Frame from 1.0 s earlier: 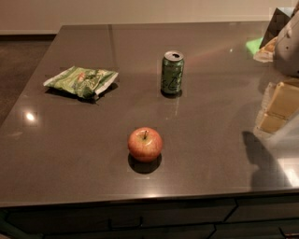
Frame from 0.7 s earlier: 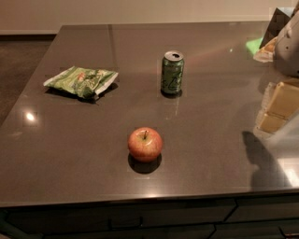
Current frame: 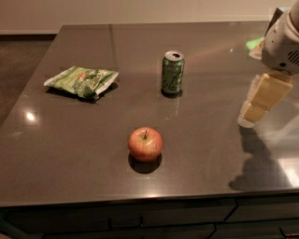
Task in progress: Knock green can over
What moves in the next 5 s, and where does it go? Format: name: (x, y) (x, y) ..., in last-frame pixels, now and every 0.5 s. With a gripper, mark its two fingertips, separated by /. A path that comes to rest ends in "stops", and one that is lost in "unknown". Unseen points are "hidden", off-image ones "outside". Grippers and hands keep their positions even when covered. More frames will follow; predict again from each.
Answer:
robot gripper: (244, 124)/(251, 55) (226, 110)/(241, 52) (209, 99)/(229, 49) (192, 91)/(214, 48) (180, 89)/(202, 49) (170, 87)/(192, 51) (163, 85)/(182, 53) (164, 77)/(172, 62) (166, 75)/(174, 60) (168, 77)/(175, 62) (169, 81)/(174, 66)

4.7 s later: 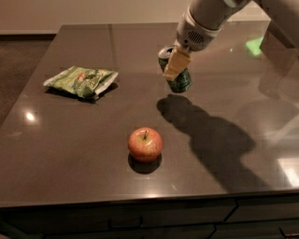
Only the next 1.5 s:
green soda can: (175, 70) (175, 74) (173, 78) (148, 93)
robot gripper: (169, 77)/(175, 63) (169, 83)/(173, 67) (168, 88)/(171, 72) (166, 102)/(170, 73)

